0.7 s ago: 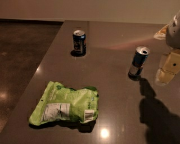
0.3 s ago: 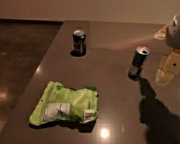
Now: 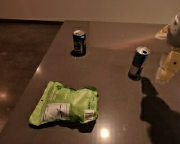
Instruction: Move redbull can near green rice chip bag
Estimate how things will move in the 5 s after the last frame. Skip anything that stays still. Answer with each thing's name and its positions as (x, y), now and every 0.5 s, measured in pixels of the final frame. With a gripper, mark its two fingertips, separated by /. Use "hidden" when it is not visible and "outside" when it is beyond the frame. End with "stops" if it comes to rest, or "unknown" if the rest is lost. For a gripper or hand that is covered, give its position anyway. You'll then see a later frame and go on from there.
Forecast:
red bull can: (139, 62) (139, 62) (139, 62) (139, 62) (139, 62) (138, 62) (137, 62) (126, 59) (116, 57) (108, 61) (103, 66)
robot gripper: (159, 82)/(156, 37) (153, 73)/(158, 36) (148, 69)/(158, 35) (143, 68)/(156, 36) (138, 69)/(152, 38) (136, 64)/(146, 43) (135, 60)/(139, 48) (124, 57)/(128, 45) (114, 55)/(116, 43) (106, 60)/(107, 46) (100, 65)/(101, 51)

